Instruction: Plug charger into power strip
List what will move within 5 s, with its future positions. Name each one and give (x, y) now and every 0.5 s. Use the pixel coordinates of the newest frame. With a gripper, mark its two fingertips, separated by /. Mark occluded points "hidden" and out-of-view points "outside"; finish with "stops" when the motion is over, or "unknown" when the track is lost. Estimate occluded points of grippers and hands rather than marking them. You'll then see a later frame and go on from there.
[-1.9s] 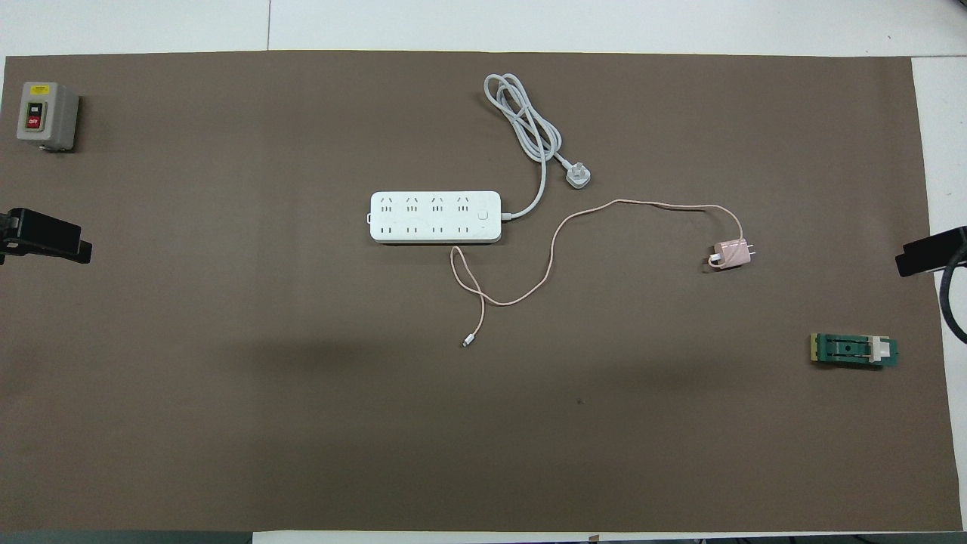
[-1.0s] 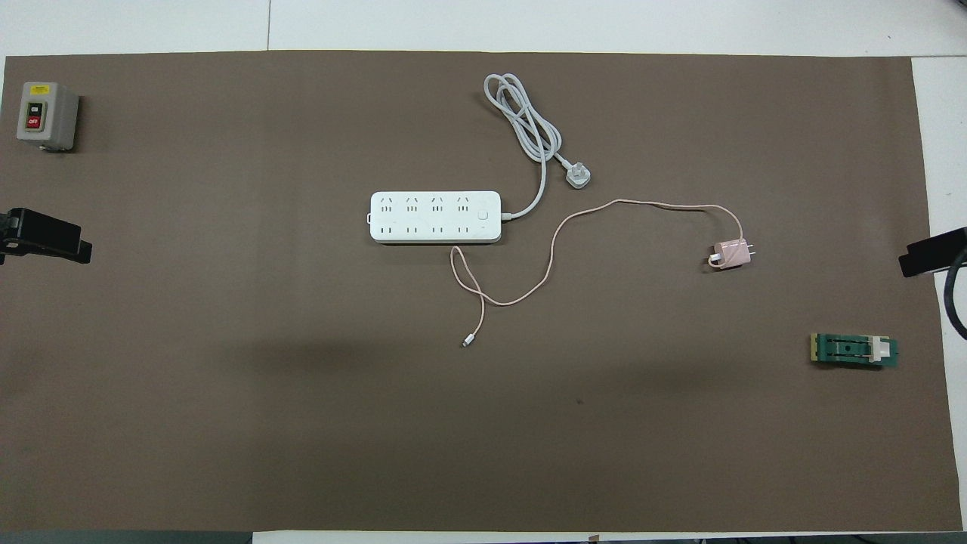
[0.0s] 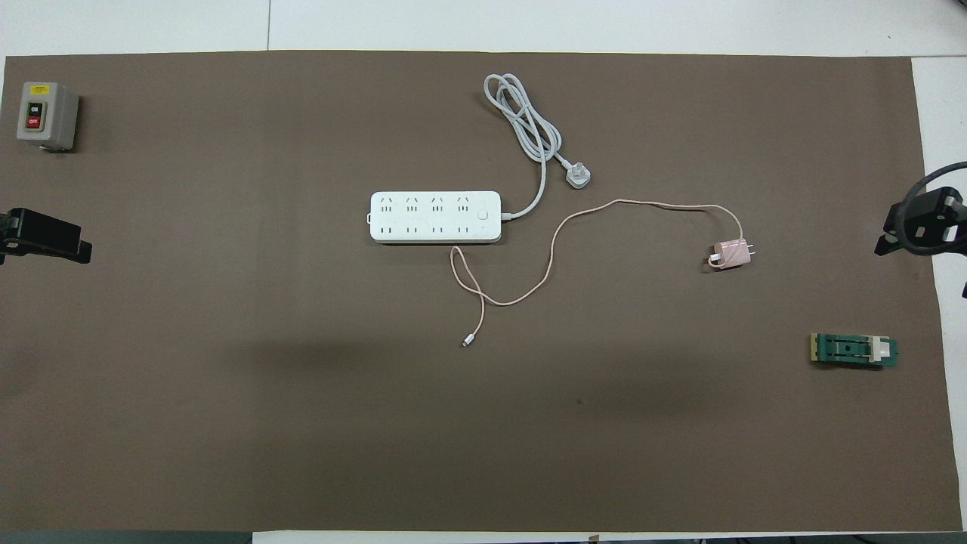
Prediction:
robot's left gripper: (80, 253)/outside (80, 253)/outside (80, 253)/outside (80, 253)/outside (80, 253)/outside (80, 253)/outside (81, 253)/outside (63, 260)/outside (133, 256)/(76, 256) (257, 233)/(246, 260) (380, 202)/(379, 235)
robot's right gripper: outside/(887, 246) (910, 286)/(859, 227) (864, 272)/(832, 211) (811, 275)/(788, 218) (779, 274)/(761, 220) (763, 273)/(747, 222) (751, 272)/(737, 222) (744, 273)/(730, 224) (735, 273)/(722, 224) (727, 273)/(716, 231) (721, 259)/(715, 231)

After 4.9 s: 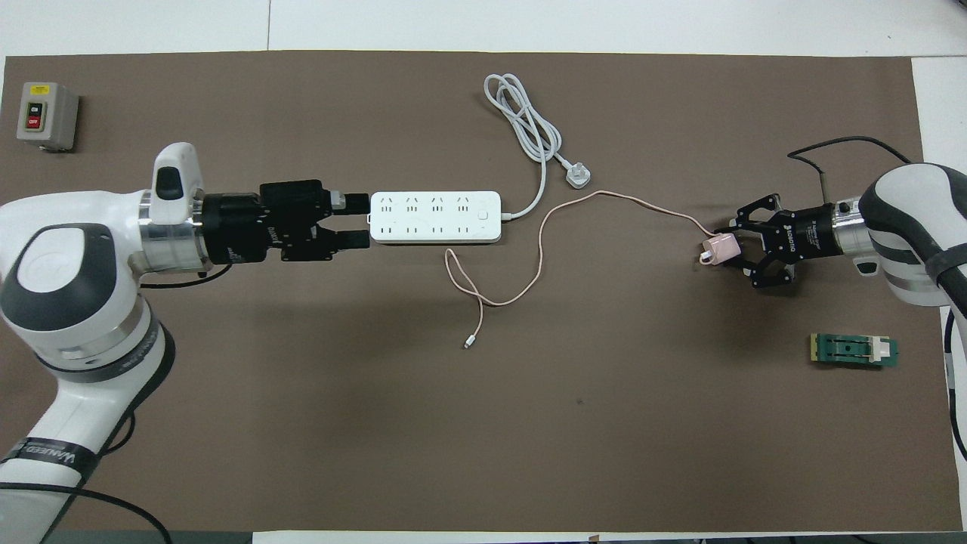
pink charger: (721, 249) (704, 242) (691, 230) (650, 223) (577, 214) (510, 209) (481, 216) stops
robot's left gripper: (364, 203)/(364, 236) (413, 196)/(412, 220) (453, 202)/(458, 219) (456, 204)/(460, 221) (455, 203)/(459, 220) (455, 203)/(460, 220) (458, 231)/(461, 243) (459, 239)/(460, 248) (465, 210)/(460, 220) (472, 199)/(467, 212) (480, 210)/(475, 222)
robot's right gripper: (722, 260)/(716, 232) (706, 255)/(700, 227) (697, 247)/(691, 216) (654, 244)/(648, 210) (577, 230)/(575, 194) (508, 231)/(508, 194) (486, 236)/(485, 199) stops

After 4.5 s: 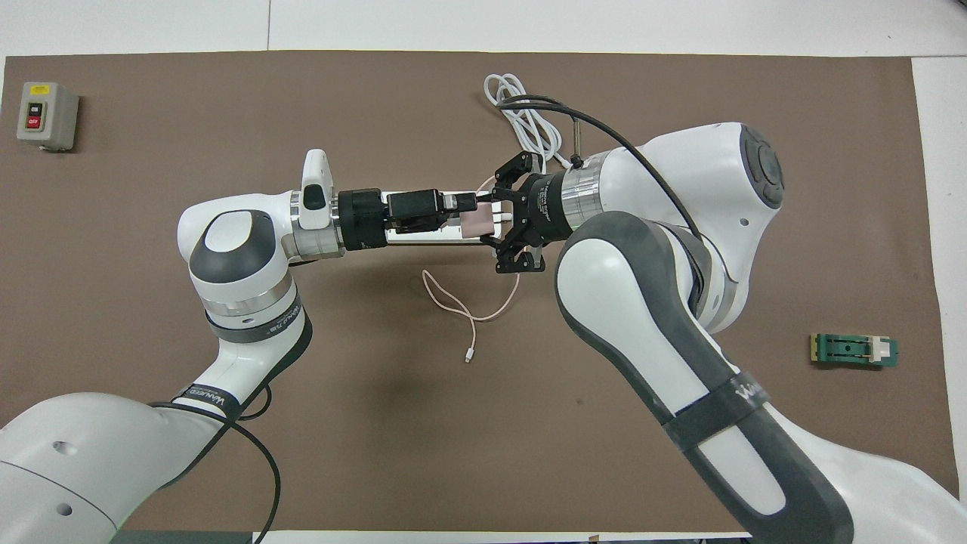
robot's left gripper: (473, 200)/(468, 212) (480, 210)/(474, 222) (481, 211)/(476, 223) (482, 213)/(478, 224) (485, 215)/(481, 225) (489, 218)/(486, 225) (478, 216)/(477, 224) (472, 217)/(472, 225) (476, 223)/(476, 229) stops

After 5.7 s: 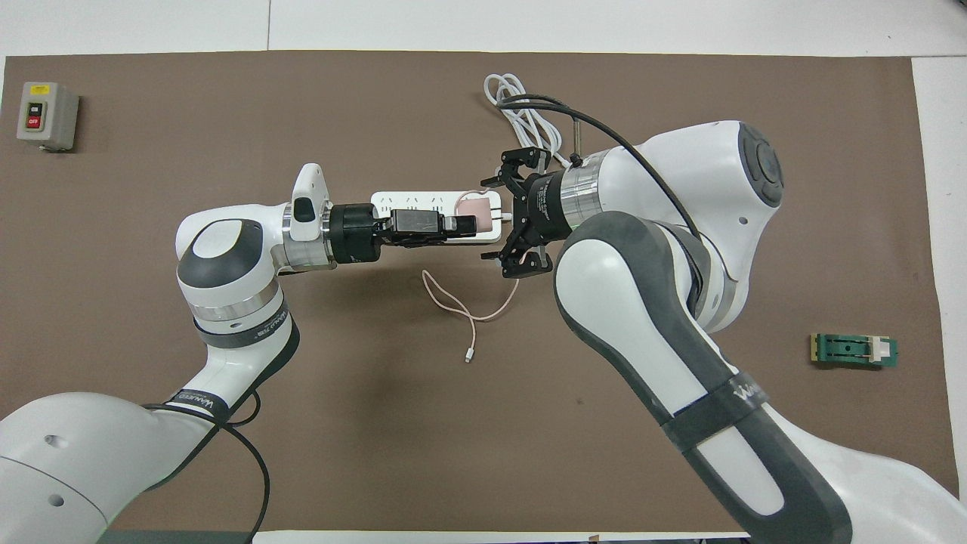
pink charger: (474, 216) (445, 187) (412, 159) (296, 193) (213, 231) (143, 245) (82, 257) (6, 270) hidden (109, 202) (232, 220)
robot's left gripper: (472, 222)/(472, 226) (444, 193)/(443, 198) (409, 164)/(405, 173) (287, 197)/(277, 203) (209, 242)/(192, 245) (138, 258)/(119, 260) (79, 264)/(57, 267) outside outside (82, 202)/(74, 225) (246, 202)/(246, 225)
robot's right gripper: (488, 253)/(487, 187) (513, 241)/(513, 174) (619, 223)/(608, 151) (750, 232)/(705, 179) (864, 226)/(793, 210) (937, 249)/(856, 252) (965, 247)/(880, 251) outside/(893, 257) outside/(888, 264) stops

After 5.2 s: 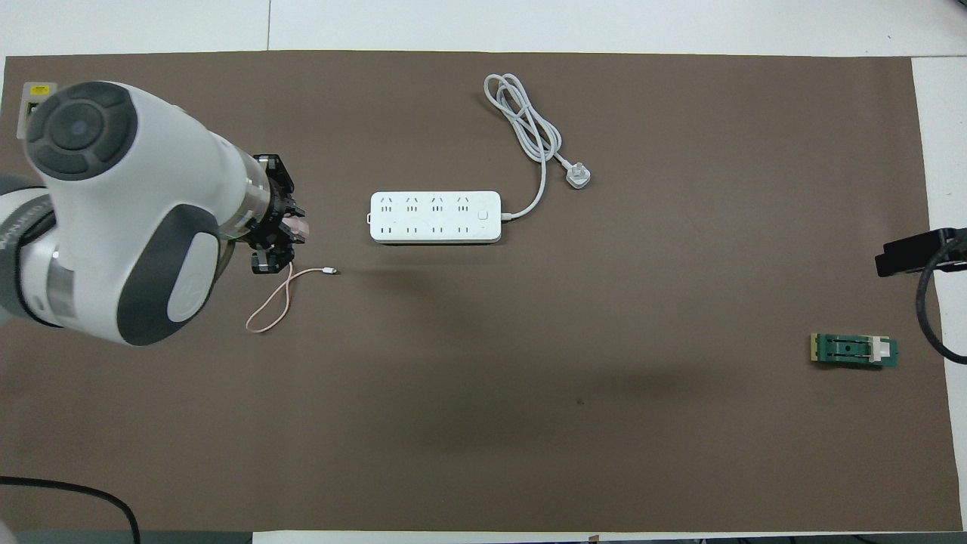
pink charger: (293, 228) (349, 230) (370, 224) (372, 213) (376, 217) (378, 219) (380, 221) stops
robot's left gripper: (294, 215)/(294, 237) (352, 220)/(352, 240) (377, 205)/(380, 223) (373, 197)/(377, 215) (378, 201)/(381, 218) (380, 204)/(383, 222) (382, 207)/(385, 224) (385, 211)/(388, 228) stops

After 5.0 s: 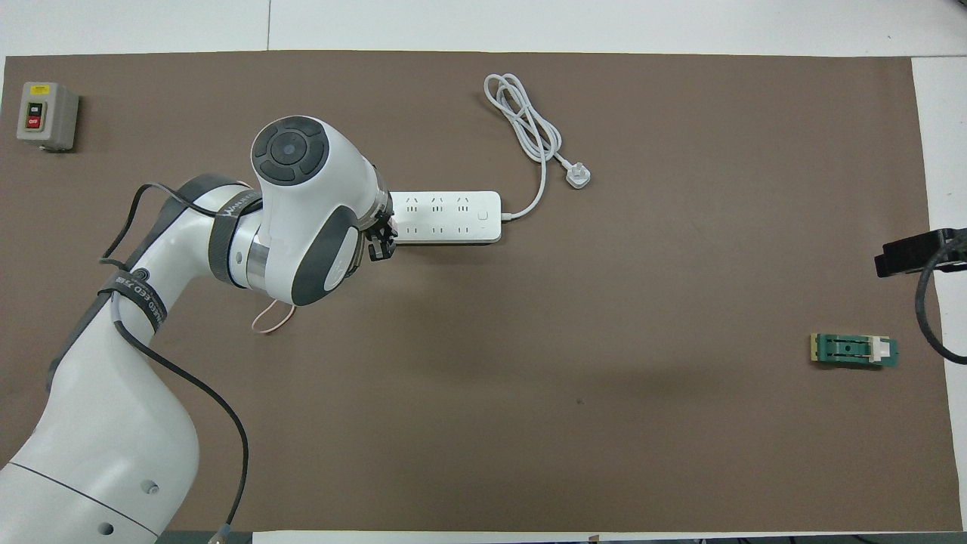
robot's left gripper: (386, 215)/(389, 233) (387, 215)/(390, 233) (388, 216)/(391, 234) (390, 219)/(391, 237) (390, 220)/(391, 237) (390, 220)/(389, 238) (390, 220)/(389, 238) (388, 221)/(386, 248) (364, 199)/(359, 255) (337, 178)/(325, 240) (265, 148)/(236, 211)

